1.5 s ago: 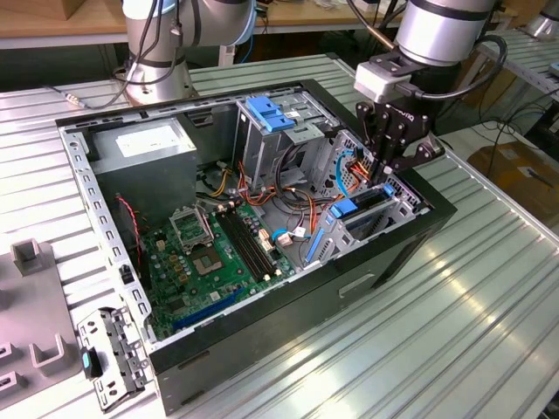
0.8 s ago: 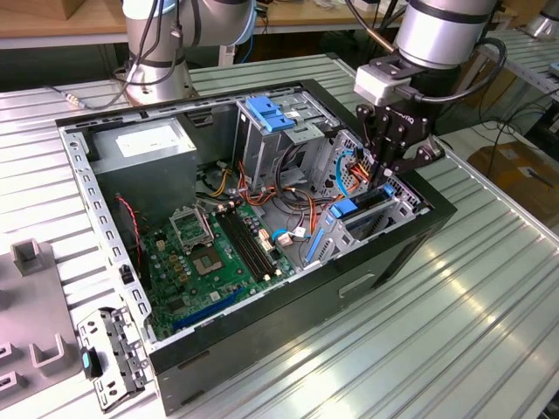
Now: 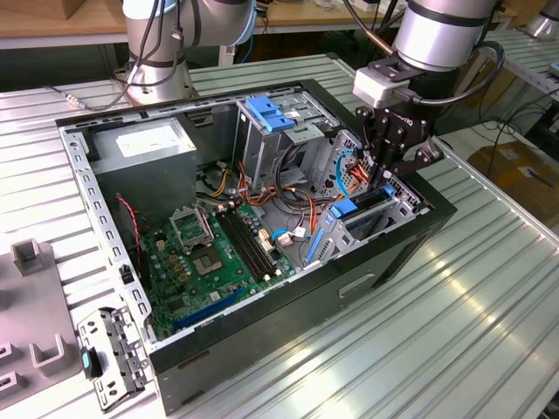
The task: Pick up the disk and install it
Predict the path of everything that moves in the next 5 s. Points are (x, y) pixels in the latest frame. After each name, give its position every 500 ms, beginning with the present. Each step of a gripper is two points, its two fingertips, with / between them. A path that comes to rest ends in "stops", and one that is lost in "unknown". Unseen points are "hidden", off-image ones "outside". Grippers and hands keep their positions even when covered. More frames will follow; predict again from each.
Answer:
gripper: (376, 179)/(380, 182) (376, 180)/(379, 182) (376, 179)/(379, 182) (377, 180)/(380, 183) (377, 182)/(381, 184) (378, 182)/(381, 185) (375, 186)/(378, 188) (384, 173)/(391, 178) (387, 174)/(390, 177) stops

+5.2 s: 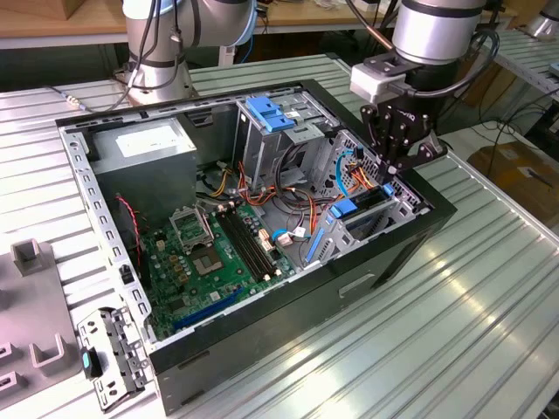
gripper: (387, 177)/(387, 178) (385, 178)/(385, 178) (382, 179)/(383, 179) (383, 179)/(383, 179) (384, 178)/(384, 179) (383, 179)/(384, 179) (383, 179)/(383, 179) (387, 173)/(387, 173) (394, 161)/(394, 161) (395, 154)/(395, 154) (389, 155)/(390, 155)

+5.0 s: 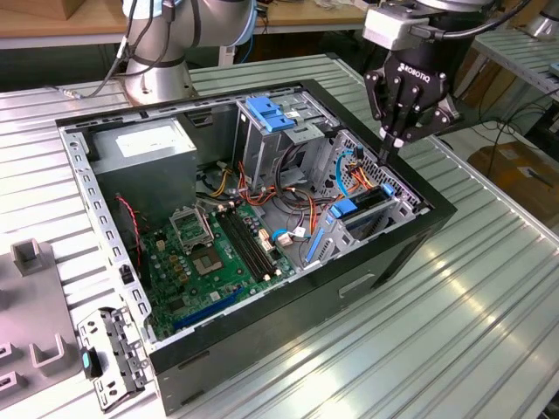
gripper: (389, 155)/(390, 155) (384, 151)/(385, 151) (378, 146)/(378, 146) (367, 136)/(367, 136) (363, 133)/(363, 133) (365, 134)/(366, 134) (363, 134)/(363, 134) (361, 137)/(361, 137) (359, 140)/(360, 140) stops

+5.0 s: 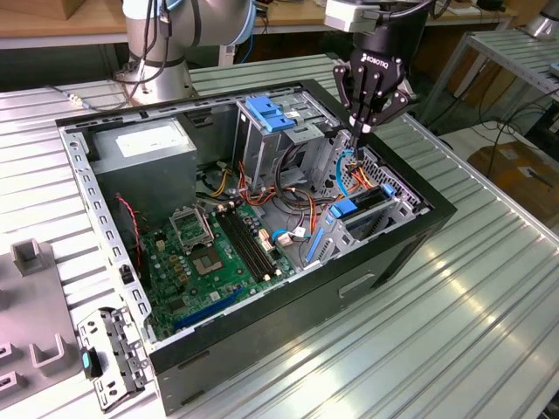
gripper: (361, 144)/(361, 144) (367, 147)/(368, 148) (361, 147)/(365, 149) (351, 147)/(362, 152) (355, 149)/(359, 151) (357, 150)/(360, 151) (353, 153)/(357, 154) (353, 160)/(356, 162) (357, 166)/(360, 168) (358, 170)/(362, 172) (359, 173)/(363, 175)

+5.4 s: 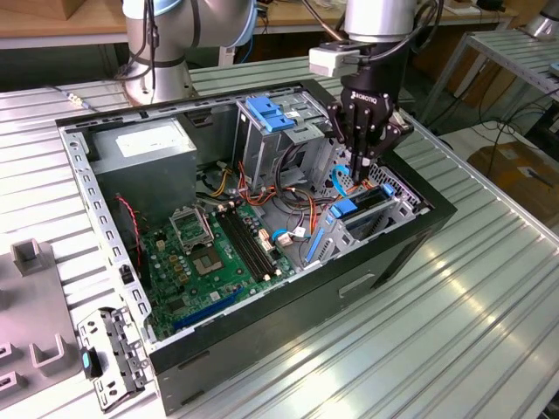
gripper: (360, 174)/(363, 176) (356, 173)/(359, 175) (347, 169)/(350, 171) (353, 157)/(356, 160) (352, 156)/(355, 158) (356, 160)/(359, 162) (361, 164)/(364, 167) (360, 167)/(363, 170) (367, 175)/(370, 178) (371, 181)/(375, 184) (371, 183)/(374, 186)

